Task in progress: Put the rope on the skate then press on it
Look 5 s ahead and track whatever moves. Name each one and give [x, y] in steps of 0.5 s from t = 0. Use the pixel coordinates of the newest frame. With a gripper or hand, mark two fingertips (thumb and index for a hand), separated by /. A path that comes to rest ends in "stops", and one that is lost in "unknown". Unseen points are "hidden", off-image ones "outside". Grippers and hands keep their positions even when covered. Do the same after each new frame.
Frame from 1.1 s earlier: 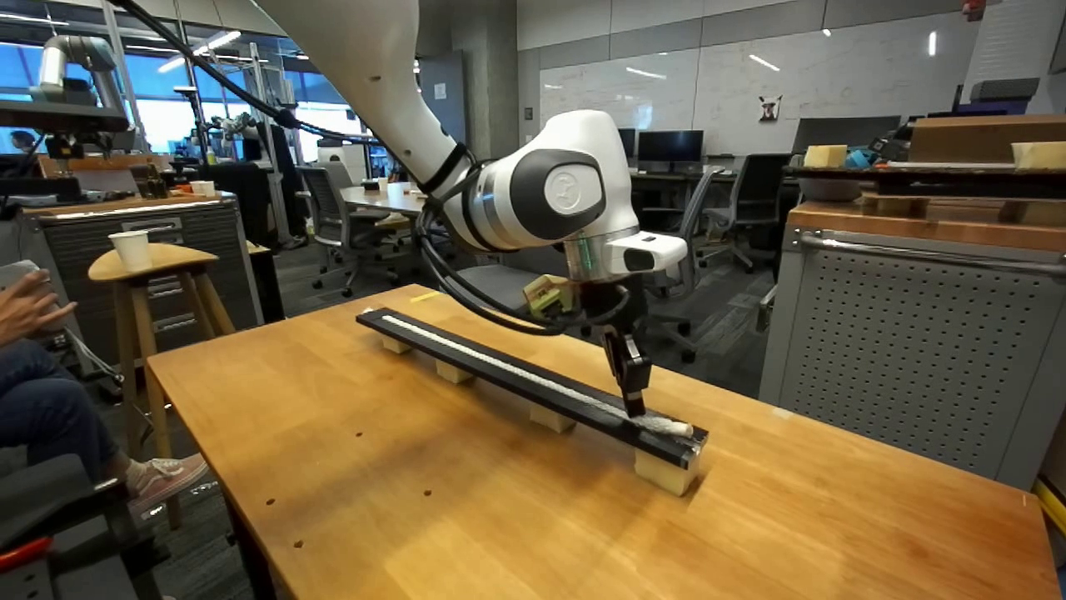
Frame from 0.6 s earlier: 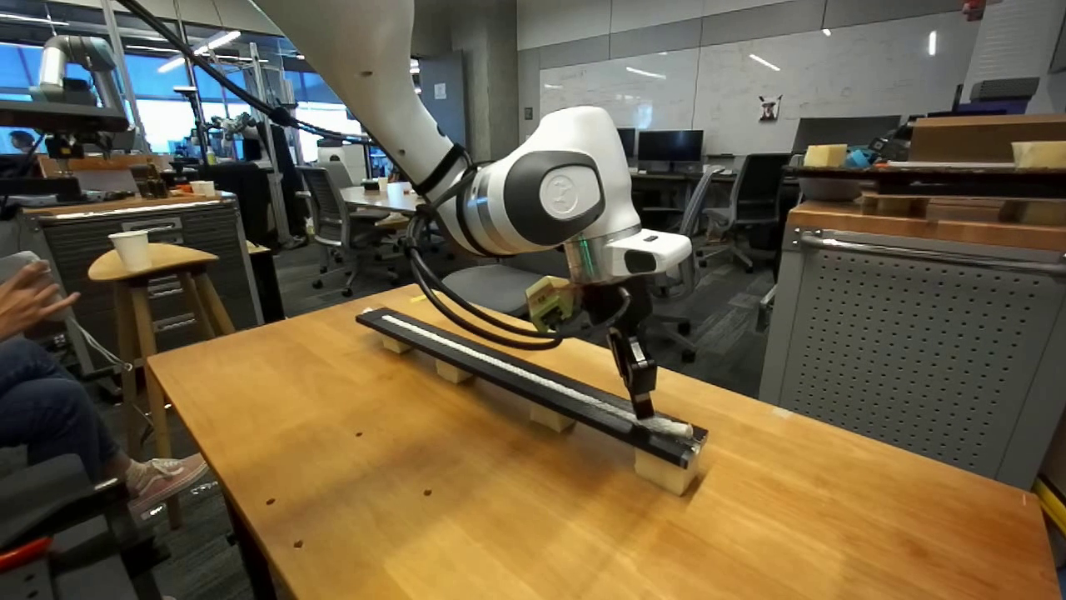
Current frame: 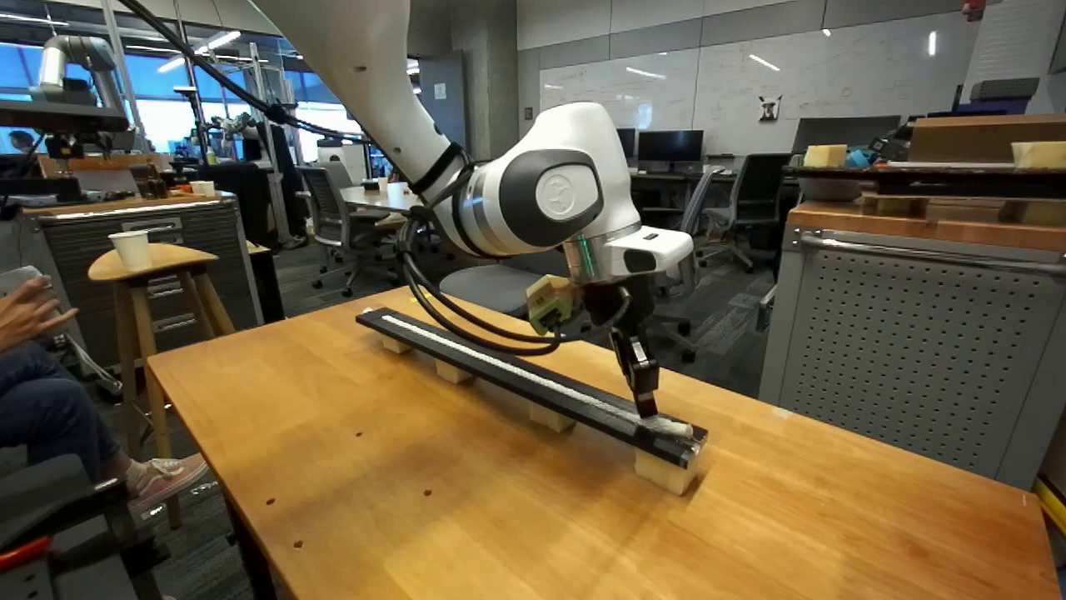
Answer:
human hand: [48, 277]/[77, 310] [87, 322]/[93, 339] [65, 298]/[83, 330] [48, 280]/[74, 312] [55, 277]/[83, 310] [87, 290]/[105, 320] [115, 320]/[121, 342] [106, 315]/[115, 338] [80, 291]/[97, 324] [83, 297]/[99, 328] [91, 323]/[100, 345]
gripper: [649, 416]/[649, 416] [644, 427]/[644, 426] [645, 427]/[645, 427] [652, 425]/[651, 425] [665, 430]/[665, 430] [665, 426]/[664, 426] [663, 434]/[663, 434] [665, 434]/[665, 434] [671, 432]/[671, 432] [687, 433]/[687, 433] [683, 437]/[683, 437]

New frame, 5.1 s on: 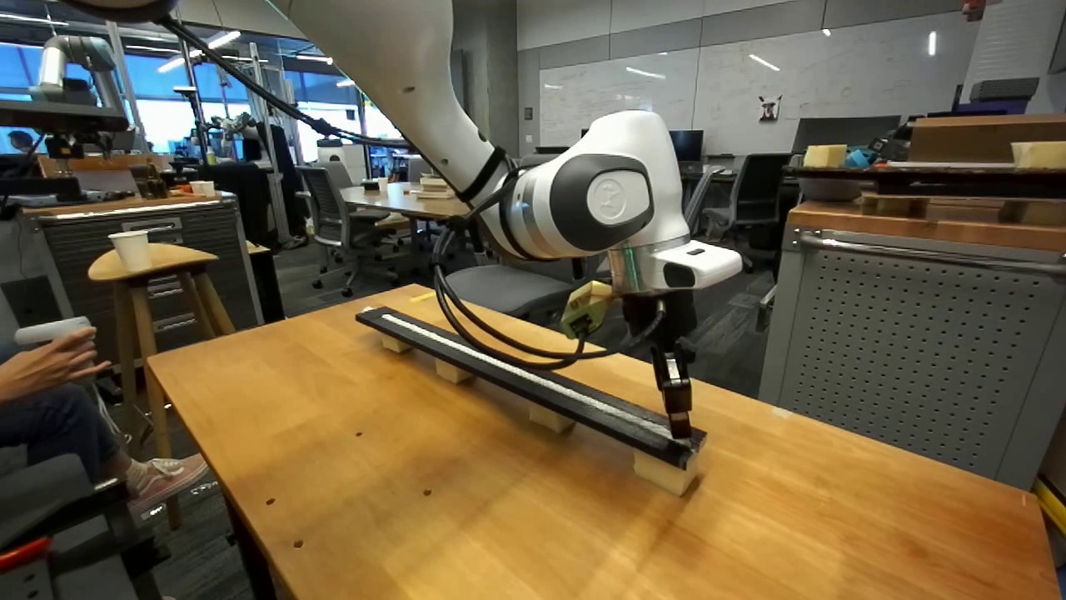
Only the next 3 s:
human hand: [93, 330]/[100, 350] [63, 283]/[85, 315] [40, 227]/[65, 260] [42, 203]/[56, 233] [32, 193]/[45, 218] outside outside
gripper: [683, 438]/[683, 437] [683, 437]/[683, 436] [648, 409]/[648, 408] [594, 371]/[594, 371] [540, 342]/[539, 342] [506, 340]/[498, 339] [496, 340]/[480, 338]

